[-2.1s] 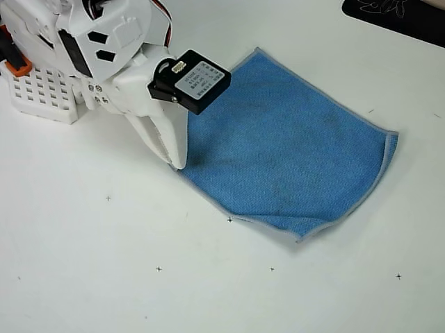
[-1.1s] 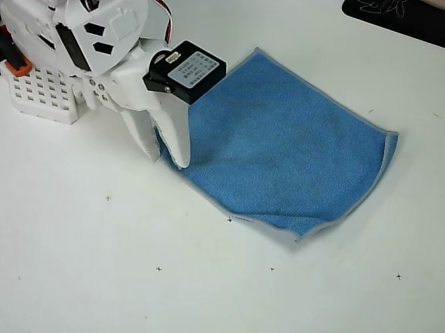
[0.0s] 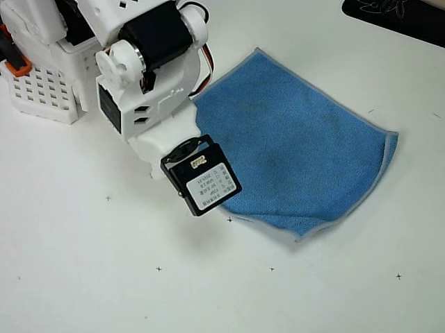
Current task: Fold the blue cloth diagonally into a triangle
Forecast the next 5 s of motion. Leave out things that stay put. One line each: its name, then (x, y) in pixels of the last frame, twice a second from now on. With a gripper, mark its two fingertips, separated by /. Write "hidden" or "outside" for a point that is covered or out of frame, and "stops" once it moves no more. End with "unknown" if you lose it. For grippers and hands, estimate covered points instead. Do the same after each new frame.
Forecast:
gripper: (159, 176)/(137, 141) (175, 210)/(159, 169) (230, 227)/(210, 185) (252, 232)/(232, 192) (265, 242)/(246, 202) (285, 247)/(264, 207) (294, 249)/(273, 209) (303, 247)/(291, 227) (309, 242)/(309, 242) (309, 225)/(309, 225) (323, 198)/(323, 197)

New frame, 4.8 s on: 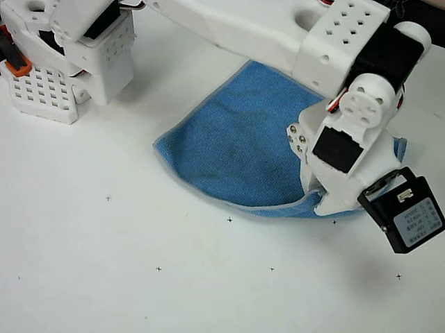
blue cloth: (277, 142) (274, 141) (271, 139) (268, 137) (267, 134) (268, 127) (263, 121) stops
gripper: (317, 206)/(317, 206) (303, 185)/(303, 185) (288, 161)/(288, 161) (281, 139)/(281, 139) (263, 115)/(263, 115) (263, 94)/(263, 94) (244, 79)/(244, 79) (244, 82)/(244, 82) (242, 87)/(242, 87) (250, 92)/(227, 68) (258, 97)/(227, 68)

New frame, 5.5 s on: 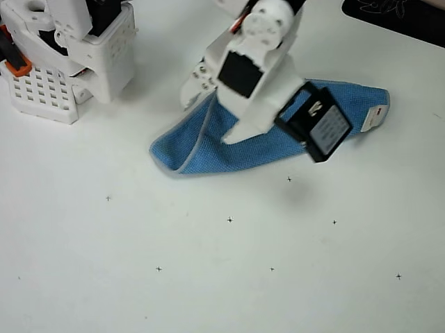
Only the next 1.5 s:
gripper: (229, 138)/(194, 107) (190, 169)/(153, 144) (151, 156)/(115, 133) (174, 168)/(138, 159)

